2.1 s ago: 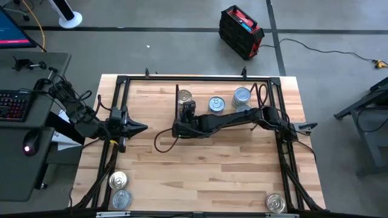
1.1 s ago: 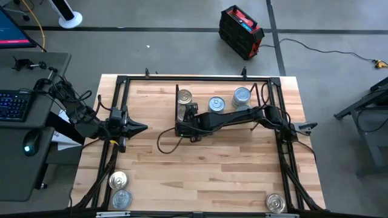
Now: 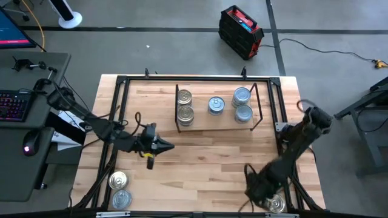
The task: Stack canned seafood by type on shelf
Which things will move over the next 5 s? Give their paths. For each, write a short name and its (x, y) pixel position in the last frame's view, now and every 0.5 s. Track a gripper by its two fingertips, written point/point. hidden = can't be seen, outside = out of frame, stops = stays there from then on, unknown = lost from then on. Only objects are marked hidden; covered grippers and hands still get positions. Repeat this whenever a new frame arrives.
gold-lidded seafood can: (275, 203) (276, 203) hidden (189, 162) (187, 162) (186, 163) (191, 164) (195, 166) hidden hidden (195, 113)
robot's left gripper: (174, 146)/(174, 146) (179, 147)/(179, 147) (186, 153)/(186, 153) (188, 160)/(188, 160) (181, 157)/(181, 157) (183, 162)/(183, 162) (175, 157)/(175, 157) (168, 157)/(168, 157) (171, 157)/(171, 157) (170, 150)/(170, 150) (155, 128)/(155, 128)
robot's right gripper: (266, 194)/(267, 191) (272, 199)/(272, 199) (213, 174)/(213, 174) (207, 163)/(207, 163) (195, 165)/(195, 165) (189, 166)/(189, 166) (188, 164)/(188, 164) (199, 170)/(193, 160) (199, 170)/(191, 159) (203, 162)/(199, 156) (197, 116)/(198, 110)

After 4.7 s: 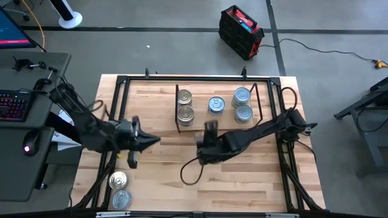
gold-lidded seafood can: (202, 139) (191, 96) (187, 93) stops
robot's left gripper: (161, 139)/(161, 139) (155, 130)/(155, 130) (152, 136)/(152, 136) (152, 136)/(152, 137) (152, 136)/(152, 136) (153, 136)/(153, 136) (155, 137)/(155, 137) (159, 168)/(159, 168) (130, 181)/(130, 181) (121, 179)/(121, 179) (139, 174)/(139, 174)
robot's right gripper: (206, 144)/(205, 137) (195, 99)/(196, 93) (189, 93)/(190, 87) (187, 98)/(187, 87) (188, 101)/(187, 89) (185, 100)/(186, 88) (199, 104)/(201, 91) (228, 130)/(234, 119) (217, 157)/(223, 147) (212, 154)/(218, 143) (213, 158)/(217, 147)

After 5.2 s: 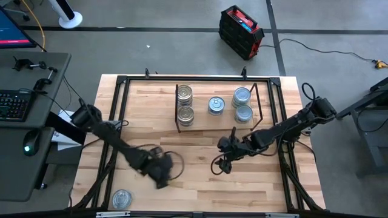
robot's left gripper: (163, 169)/(163, 169) (186, 151)/(186, 151) (157, 98)/(157, 98) (171, 93)/(171, 93) (174, 93)/(174, 93) (177, 95)/(177, 95) (170, 98)/(170, 98) (175, 119)/(175, 119) (175, 116)/(175, 116) (178, 117)/(178, 117) (172, 117)/(172, 117)
robot's right gripper: (215, 163)/(219, 152) (214, 165)/(218, 154) (210, 162)/(214, 152) (203, 156)/(209, 148) (202, 154)/(208, 145) stops

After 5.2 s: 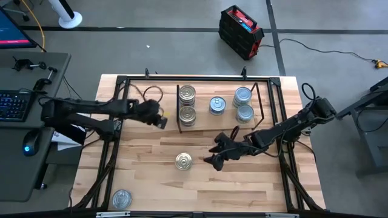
gold-lidded seafood can: (184, 161) (184, 161) (184, 161) (186, 163) (186, 164) (185, 167) (185, 170) (190, 170) (190, 171) (189, 171) (186, 172)
robot's left gripper: (163, 120)/(163, 120) (169, 154)/(169, 154) (177, 158)/(177, 158) (178, 162)/(178, 162) (178, 165)/(178, 165) (178, 167)/(178, 167) (179, 166)/(179, 166) (180, 163)/(180, 163) (182, 165)/(182, 165) stops
robot's right gripper: (203, 159)/(208, 150) (203, 163)/(203, 162) (198, 157)/(198, 157) (197, 160)/(197, 160) (195, 163)/(195, 163) (194, 167)/(194, 167) (189, 167)/(189, 167) (188, 161)/(188, 161) (201, 173)/(201, 173) (200, 173)/(200, 173) (196, 175)/(196, 175)

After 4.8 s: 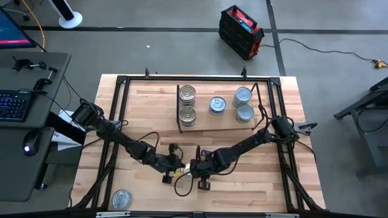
gold-lidded seafood can: (189, 171) (182, 173) (178, 173) (177, 173) (178, 173) (178, 171) (178, 168) (179, 169) (178, 171) (190, 155) (191, 119)
robot's left gripper: (185, 167)/(185, 167) (180, 165)/(180, 165) (171, 157)/(171, 157) (161, 160)/(161, 160) (165, 160)/(165, 160) (165, 160)/(165, 160) (165, 161)/(165, 161) (166, 158)/(166, 158) (153, 139)/(153, 139) (149, 133)/(149, 133) (152, 127)/(152, 127)
robot's right gripper: (198, 174)/(198, 174) (188, 175)/(188, 175) (187, 168)/(187, 168) (183, 176)/(180, 167) (181, 177)/(177, 164) (184, 174)/(177, 163) (183, 169)/(175, 159) (183, 168)/(174, 158) (182, 171)/(177, 164) (190, 161)/(189, 153) (195, 117)/(194, 110)

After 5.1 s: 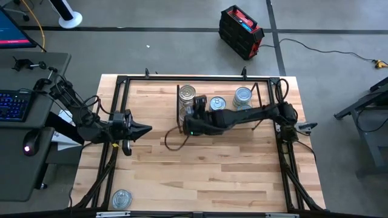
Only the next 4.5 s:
robot's left gripper: (152, 127)/(152, 127) (152, 128)/(152, 128) (152, 128)/(152, 128) (152, 128)/(152, 128) (152, 128)/(152, 128) (152, 128)/(152, 128) (152, 128)/(152, 128) (170, 155)/(170, 155) (155, 178)/(155, 178) (122, 200)/(122, 200)
robot's right gripper: (195, 112)/(194, 105) (191, 111)/(190, 104) (190, 111)/(189, 103) (188, 111)/(187, 103) (187, 116)/(186, 107) (186, 124)/(185, 111) (186, 120)/(186, 108) (196, 141)/(196, 126) (223, 182)/(223, 168) (213, 192)/(213, 178)

